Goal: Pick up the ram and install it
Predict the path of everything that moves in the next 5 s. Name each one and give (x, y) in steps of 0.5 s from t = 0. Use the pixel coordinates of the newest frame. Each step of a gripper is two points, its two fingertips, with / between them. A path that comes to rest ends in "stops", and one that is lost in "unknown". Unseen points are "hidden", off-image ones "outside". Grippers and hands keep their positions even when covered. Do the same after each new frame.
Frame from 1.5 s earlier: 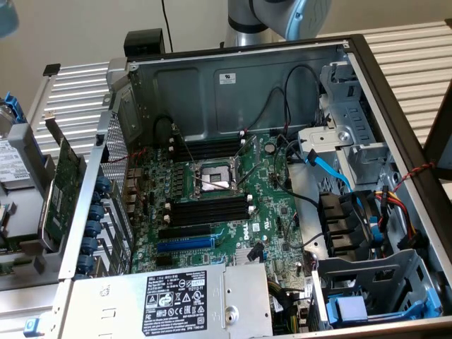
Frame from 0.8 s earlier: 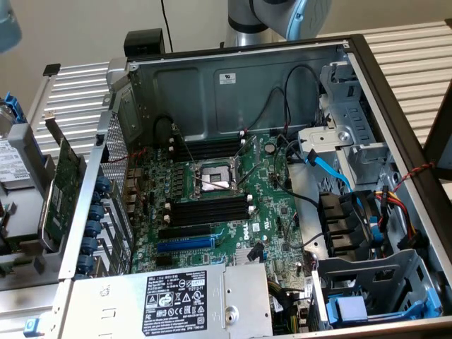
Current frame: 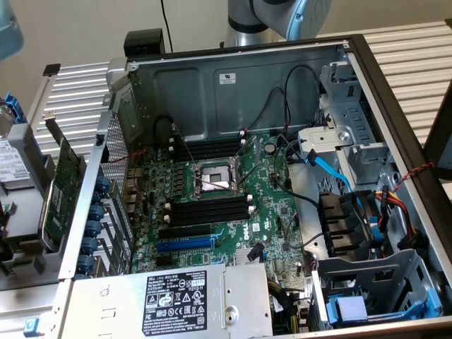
green RAM stick: (11, 267) (11, 261) (10, 256) (9, 250) (8, 240) (6, 226) (5, 213) (4, 199) (3, 181) (4, 170) (7, 161)

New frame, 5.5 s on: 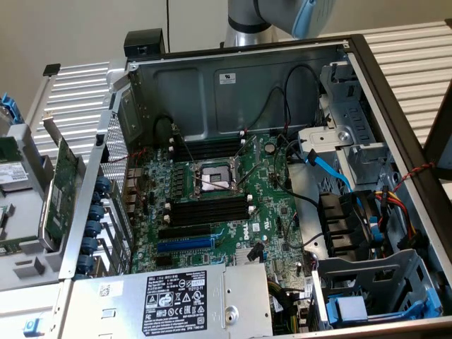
green RAM stick: (8, 150) (12, 142) (16, 135) (21, 129) (29, 123) (40, 118) (52, 112) (70, 108) (89, 104) (110, 101) (129, 100)
black robot gripper: outside outside outside (12, 129)/(16, 125) (32, 122)/(35, 118) (51, 116)/(54, 112) (69, 110)/(72, 106) (90, 105)/(92, 101) (110, 101)/(112, 97) (131, 99)/(132, 94) (151, 97)/(152, 93)

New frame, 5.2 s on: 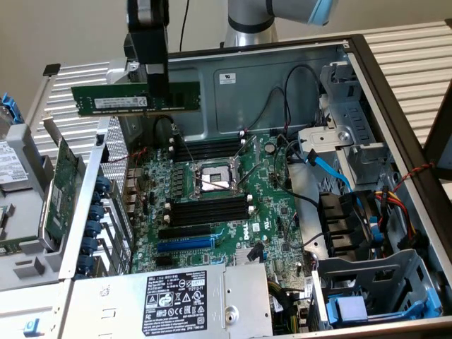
green RAM stick: (137, 99) (157, 97) (176, 95) (188, 88) (197, 82) (200, 75) (202, 68) (203, 60) (203, 54) stops
black robot gripper: (159, 97)/(160, 93) (179, 95)/(180, 91) (198, 92)/(198, 88) (210, 85)/(210, 81) (218, 78)/(218, 74) (221, 71)/(221, 67) (222, 64)/(222, 60) (222, 57)/(222, 53) (222, 51)/(222, 47) stops

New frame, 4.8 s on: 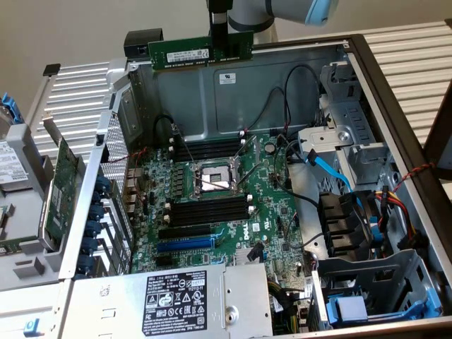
green RAM stick: (202, 51) (201, 52) (200, 53) (199, 57) (199, 64) (198, 69) (197, 73) (197, 77) (197, 81) (198, 85) (198, 90)
black robot gripper: (220, 48)/(220, 44) (219, 49)/(219, 45) (218, 51)/(218, 46) (217, 54)/(217, 50) (216, 61)/(216, 57) (215, 65)/(215, 61) (214, 70)/(214, 65) (213, 74)/(213, 70) (213, 78)/(213, 74) (213, 82)/(213, 78) (213, 86)/(213, 82)

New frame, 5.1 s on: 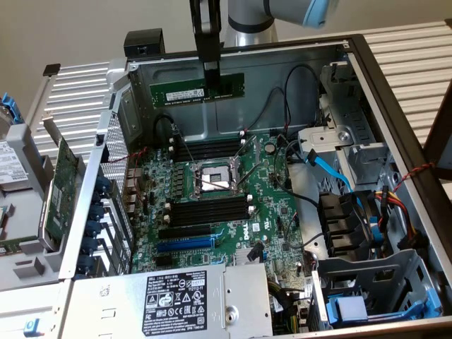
green RAM stick: (198, 90) (198, 95) (198, 99) (198, 102) (199, 107) (199, 113) (200, 118) (200, 121) (200, 124) (200, 127) (201, 130)
black robot gripper: (213, 87)/(213, 83) (213, 91)/(213, 87) (212, 95)/(212, 91) (212, 98)/(212, 94) (213, 105)/(213, 100) (213, 110)/(213, 106) (214, 115)/(214, 111) (214, 118)/(214, 114) (214, 121)/(214, 117) (215, 124)/(215, 120) (215, 126)/(215, 122)

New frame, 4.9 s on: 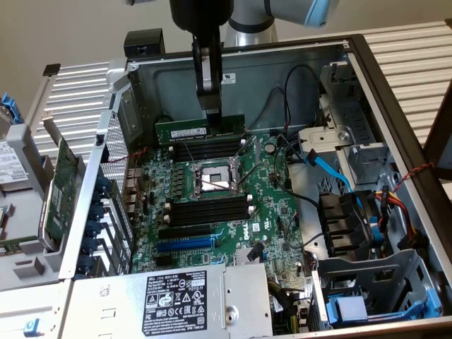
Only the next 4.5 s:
green RAM stick: (201, 130) (201, 134) (201, 138) (201, 143) (201, 148) (201, 153) (202, 157) (202, 161) (203, 165) (203, 168)
black robot gripper: (215, 126)/(215, 122) (215, 130)/(215, 126) (215, 135)/(215, 130) (215, 140)/(215, 135) (215, 144)/(215, 140) (215, 148)/(215, 144) (215, 153)/(215, 149) (215, 157)/(215, 153) (216, 161)/(216, 157) (216, 165)/(216, 161)

